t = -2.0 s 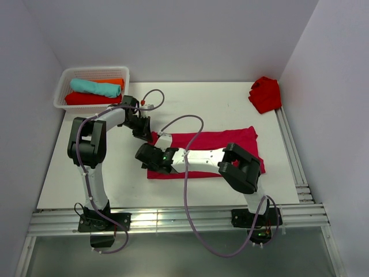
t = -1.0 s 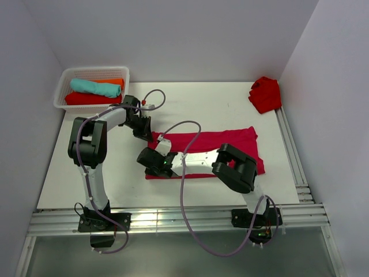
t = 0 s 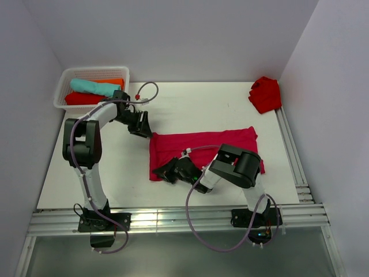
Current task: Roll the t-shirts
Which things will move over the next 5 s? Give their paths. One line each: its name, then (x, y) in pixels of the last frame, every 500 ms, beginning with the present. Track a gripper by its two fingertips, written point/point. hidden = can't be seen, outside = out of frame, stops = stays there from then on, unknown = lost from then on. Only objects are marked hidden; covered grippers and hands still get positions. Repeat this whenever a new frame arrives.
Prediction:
folded crimson t-shirt: (205, 154) (205, 154) (205, 154) (205, 154) (205, 154) (205, 154) (204, 153) (204, 153) (204, 153) (201, 153) (198, 154)
robot's left gripper: (147, 137)/(153, 136) (145, 150)/(149, 149) (150, 149)/(153, 147) (153, 148)/(156, 147) (156, 148)/(156, 148) (154, 145)/(155, 145) (152, 144)/(153, 144) (152, 144)/(152, 144) (152, 144)/(152, 144) (149, 137)/(155, 137) (137, 127)/(144, 126)
robot's right gripper: (153, 171)/(153, 171) (152, 169)/(152, 169) (152, 169)/(152, 169) (152, 169)/(152, 169) (154, 166)/(157, 171) (156, 159)/(162, 163) (145, 149)/(153, 151) (145, 154)/(153, 155) (148, 158)/(156, 158) (151, 159)/(152, 159) (145, 159)/(146, 160)

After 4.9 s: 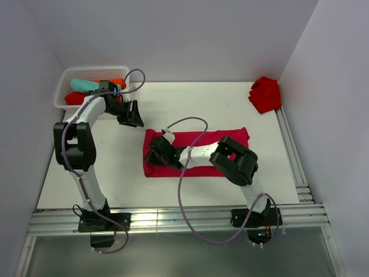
folded crimson t-shirt: (198, 154) (198, 155) (198, 155) (199, 155) (199, 155) (199, 155) (199, 155) (199, 155) (188, 155) stops
robot's left gripper: (137, 126)/(144, 125) (140, 142)/(146, 141) (148, 143)/(153, 143) (152, 144)/(153, 144) (153, 144)/(154, 144) (153, 144)/(154, 144) (151, 142)/(156, 143) (149, 138)/(156, 139) (135, 133)/(143, 133) (136, 138)/(144, 138) (143, 142)/(147, 142)
robot's right gripper: (146, 159)/(147, 160) (146, 162)/(147, 163) (149, 163)/(149, 164) (152, 158)/(157, 163) (152, 153)/(159, 156) (145, 154)/(152, 156) (149, 159)/(157, 161) (150, 161)/(155, 162) (138, 160)/(140, 160) (140, 160)/(141, 161) (139, 158)/(144, 161)

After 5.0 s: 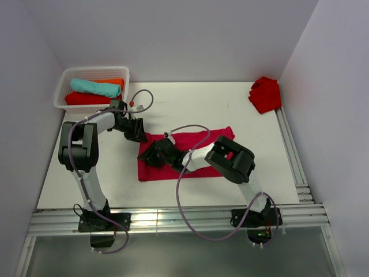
robot's left gripper: (143, 142)/(148, 142) (145, 141)/(149, 141) (145, 140)/(149, 141) (144, 140)/(149, 140) (144, 140)/(149, 140) (143, 139)/(149, 139) (140, 132)/(148, 133) (131, 127)/(140, 128) (133, 138)/(141, 139) (138, 141)/(146, 142) (141, 140)/(149, 142)
robot's right gripper: (139, 157)/(144, 161) (144, 158)/(153, 161) (138, 154)/(147, 156) (138, 158)/(147, 159) (137, 162)/(146, 162) (139, 164)/(149, 164) (144, 164)/(145, 164) (137, 163)/(138, 163) (142, 165)/(143, 165) (142, 164)/(145, 166) (146, 161)/(151, 164)

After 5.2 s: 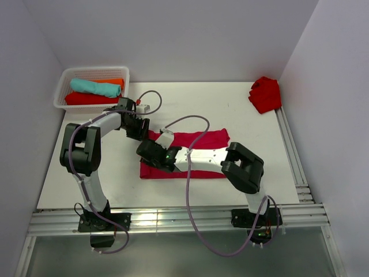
robot's left gripper: (141, 140)/(149, 141) (141, 139)/(149, 141) (141, 139)/(149, 140) (141, 136)/(150, 138) (130, 130)/(138, 131) (134, 138)/(142, 138) (143, 141)/(149, 142) (143, 141)/(150, 142) (143, 140)/(150, 141) (143, 139)/(151, 141) (143, 135)/(151, 137)
robot's right gripper: (144, 157)/(150, 159) (141, 155)/(148, 156) (143, 157)/(151, 159) (142, 159)/(149, 160) (138, 159)/(139, 159) (141, 161)/(142, 162) (143, 160)/(147, 163) (141, 154)/(150, 157) (132, 157)/(142, 158) (136, 161)/(145, 161) (139, 163)/(148, 164)

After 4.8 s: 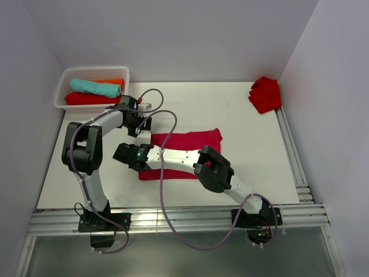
robot's left gripper: (142, 138)/(151, 140) (139, 129)/(148, 130) (131, 129)/(140, 130) (137, 140)/(145, 141) (141, 141)/(148, 142) (140, 140)/(149, 142) (140, 139)/(149, 141) (140, 136)/(150, 138) (141, 134)/(150, 136) (137, 131)/(146, 132) (143, 142)/(151, 145)
robot's right gripper: (137, 163)/(147, 163) (145, 164)/(147, 164) (141, 164)/(143, 164) (143, 166)/(144, 167) (145, 163)/(151, 166) (139, 157)/(146, 159) (142, 162)/(151, 163) (142, 164)/(152, 164) (146, 165)/(147, 165) stops

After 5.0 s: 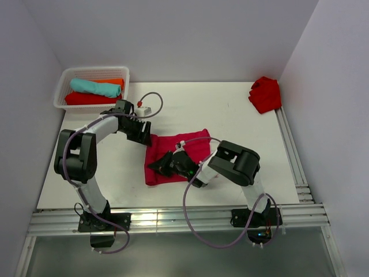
robot's left gripper: (143, 142)/(152, 145) (146, 143)/(155, 146) (146, 142)/(155, 145) (146, 142)/(155, 145) (147, 138)/(156, 141) (136, 122)/(147, 125) (136, 132)/(146, 134) (138, 137)/(148, 140) (140, 139)/(151, 141) stops
robot's right gripper: (148, 166)/(149, 167) (148, 162)/(154, 167) (142, 156)/(151, 158) (145, 162)/(154, 163) (148, 164)/(157, 165) (152, 166)/(156, 166) (147, 167)/(150, 168) (146, 166)/(148, 167) (149, 164)/(153, 167) (148, 161)/(156, 164) (140, 157)/(149, 158)

